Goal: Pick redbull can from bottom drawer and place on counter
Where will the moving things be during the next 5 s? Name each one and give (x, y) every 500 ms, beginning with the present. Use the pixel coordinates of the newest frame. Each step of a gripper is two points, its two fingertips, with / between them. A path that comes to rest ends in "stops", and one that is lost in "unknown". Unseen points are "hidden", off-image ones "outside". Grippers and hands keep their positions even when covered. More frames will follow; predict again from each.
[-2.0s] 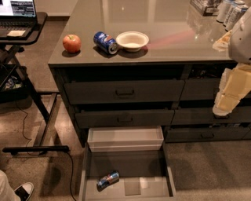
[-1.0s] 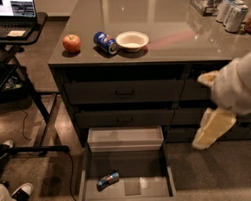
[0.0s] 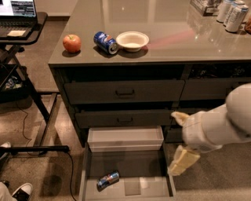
robot gripper: (172, 114)/(172, 174) (149, 125)/(153, 176) (138, 131)/(143, 177) (133, 135)/(139, 178) (129, 139)/(136, 180) (116, 147)/(123, 185) (104, 156)/(110, 194) (99, 159)/(106, 194) (98, 160)/(107, 192) (101, 162)/(110, 193) (102, 168)/(109, 193)

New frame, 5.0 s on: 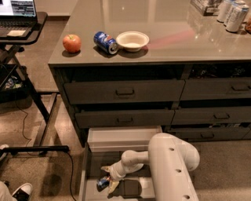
blue and silver Red Bull can: (108, 180) (108, 180) (107, 180) (115, 176) (124, 171) (135, 157) (146, 139) (147, 138) (149, 129) (156, 99) (162, 75)
robot gripper: (102, 168)/(109, 193) (102, 174)/(107, 188) (103, 175)/(106, 186) (110, 171)/(115, 182) (118, 167)/(123, 178) (129, 152)/(135, 165) (141, 133)/(147, 147) (141, 132)/(147, 146) (142, 123)/(150, 138) (149, 91)/(155, 108) (156, 66)/(159, 83)

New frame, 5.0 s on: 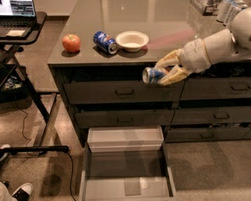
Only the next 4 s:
blue and silver Red Bull can: (162, 75) (173, 62) (174, 57) (171, 55) (167, 54) (168, 49) (175, 41) (173, 39) (169, 41)
robot gripper: (156, 66)/(159, 83) (167, 52)/(169, 69) (169, 47)/(169, 62) (165, 47)/(165, 60) (162, 46)/(160, 58) (164, 42)/(160, 52) (171, 36)/(166, 42) (169, 34)/(164, 40) (166, 35)/(160, 40)

